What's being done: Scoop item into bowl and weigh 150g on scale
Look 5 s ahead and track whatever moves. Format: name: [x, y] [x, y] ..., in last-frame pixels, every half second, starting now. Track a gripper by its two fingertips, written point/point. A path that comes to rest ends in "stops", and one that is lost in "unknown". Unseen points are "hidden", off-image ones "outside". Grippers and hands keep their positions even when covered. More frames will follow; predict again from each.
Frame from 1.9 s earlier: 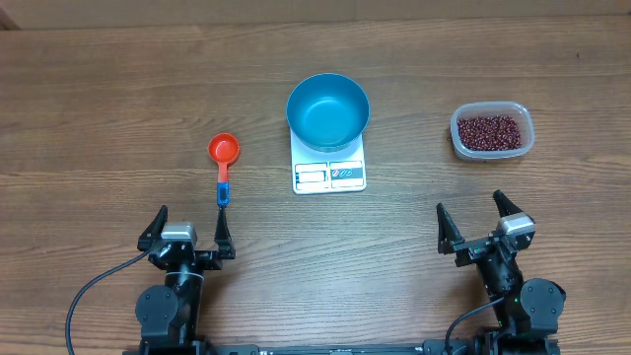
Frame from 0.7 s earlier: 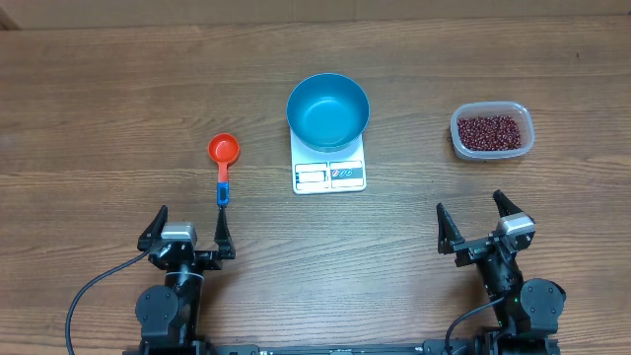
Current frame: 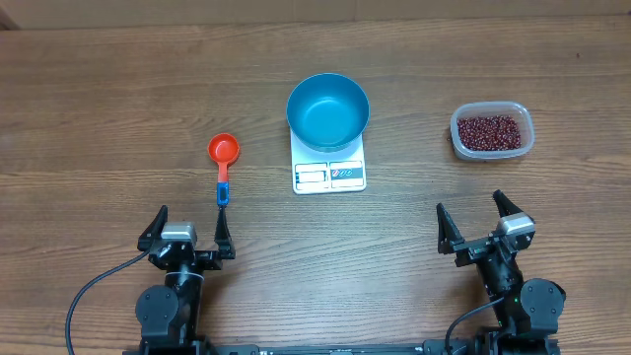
robot's left gripper: [168, 207]/[221, 208] [168, 207]/[221, 208] [168, 207]/[221, 208] [167, 208]/[220, 207] [175, 211]/[227, 214] [167, 214]/[222, 216] [169, 199]/[224, 203] [172, 196]/[225, 201] [169, 186]/[223, 191] [165, 185]/[218, 189] [164, 186]/[217, 190]

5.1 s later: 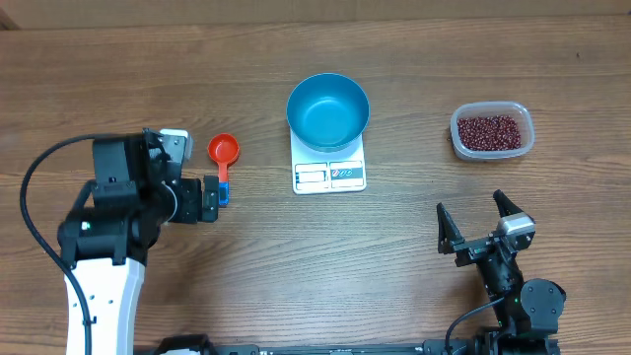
robot's left gripper: [163, 183]/[216, 188] [167, 172]/[220, 178] [156, 170]/[209, 174] [152, 171]/[204, 175] [152, 160]/[203, 163] [153, 159]/[203, 162] [153, 149]/[203, 153] [160, 149]/[208, 151] [170, 157]/[213, 155] [162, 156]/[207, 152] [161, 153]/[206, 148]

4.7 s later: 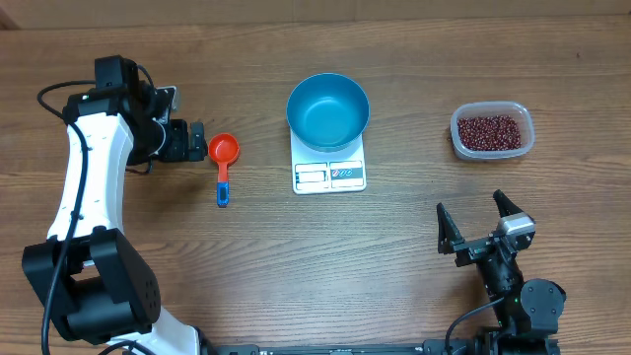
robot's left gripper: [161, 154]/[206, 150] [161, 151]/[206, 147] [161, 151]/[207, 147] [179, 153]/[223, 151] stops

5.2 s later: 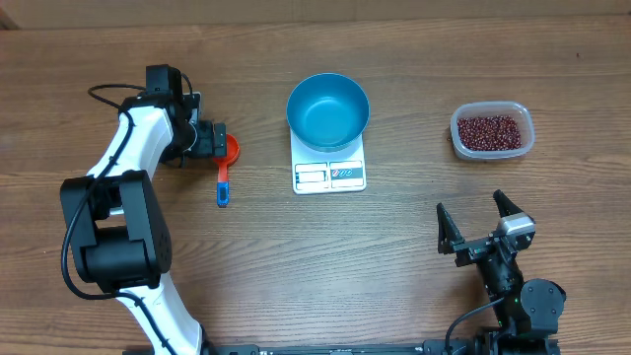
red scoop with blue handle tip: [223, 165] [223, 165] [223, 165] [223, 165] [223, 165] [223, 165] [221, 165] [216, 166] [213, 167] [211, 167] [199, 151]
robot's left gripper: [181, 152]/[224, 148] [181, 152]/[223, 148] [181, 153]/[223, 149] [182, 156]/[224, 152] [183, 156]/[225, 152] [187, 156]/[221, 153] [193, 155]/[215, 153] [199, 155]/[209, 154] [204, 154]/[205, 154] [203, 155]/[204, 154] [188, 134]/[188, 134]

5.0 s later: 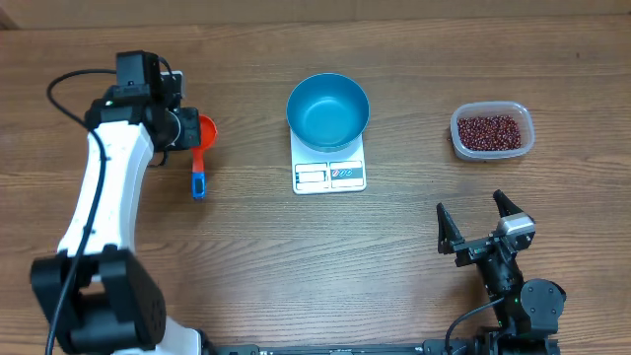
red scoop with blue handle tip: [199, 151] [196, 158] [200, 168] [202, 168] [203, 167] [204, 166] [205, 164] [208, 165] [216, 171] [221, 174] [222, 177]
robot's left gripper: [188, 134]/[188, 134] [183, 141]/[183, 141] [187, 149]/[187, 149] [188, 153]/[188, 153] [188, 152]/[189, 152] [188, 151]/[188, 151] [188, 151]/[188, 151] [189, 156]/[189, 156] [192, 174]/[192, 174] [200, 176]/[200, 176] [199, 178]/[199, 178]
robot's right gripper: [443, 204]/[494, 192] [443, 204]/[494, 192] [443, 204]/[494, 192] [443, 204]/[494, 192] [443, 204]/[494, 192] [443, 204]/[494, 192] [443, 204]/[494, 192] [443, 204]/[494, 192] [443, 204]/[494, 192] [454, 199]/[508, 192] [453, 199]/[506, 192]

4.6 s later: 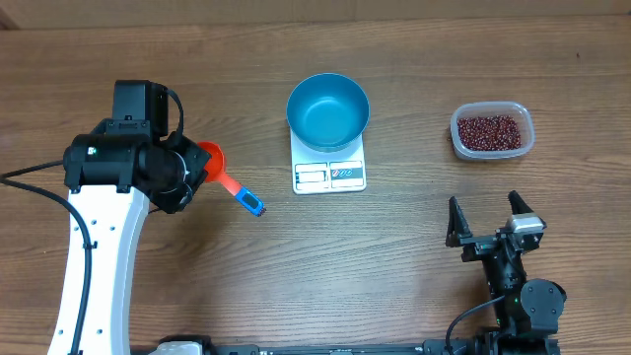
red scoop with blue handle tip: [222, 175] [222, 178] [222, 181] [222, 182] [224, 180] [227, 175] [251, 174] [283, 176] [313, 179] [329, 178] [338, 172]
robot's left gripper: [199, 177]/[200, 177] [199, 179]/[200, 179] [200, 181]/[200, 181] [200, 186]/[200, 186] [200, 185]/[200, 185] [201, 184]/[201, 184] [233, 187]/[233, 186] [266, 182]/[266, 182] [295, 190]/[295, 190] [309, 197]/[309, 196] [317, 188]/[317, 188]
robot's right gripper: [456, 198]/[510, 193] [445, 203]/[497, 191] [435, 208]/[476, 195] [440, 197]/[479, 190] [425, 169]/[457, 161] [419, 161]/[435, 162] [409, 154]/[413, 171] [369, 175]/[377, 192] [356, 176]/[362, 191] [356, 175]/[362, 191] [363, 161]/[368, 178]

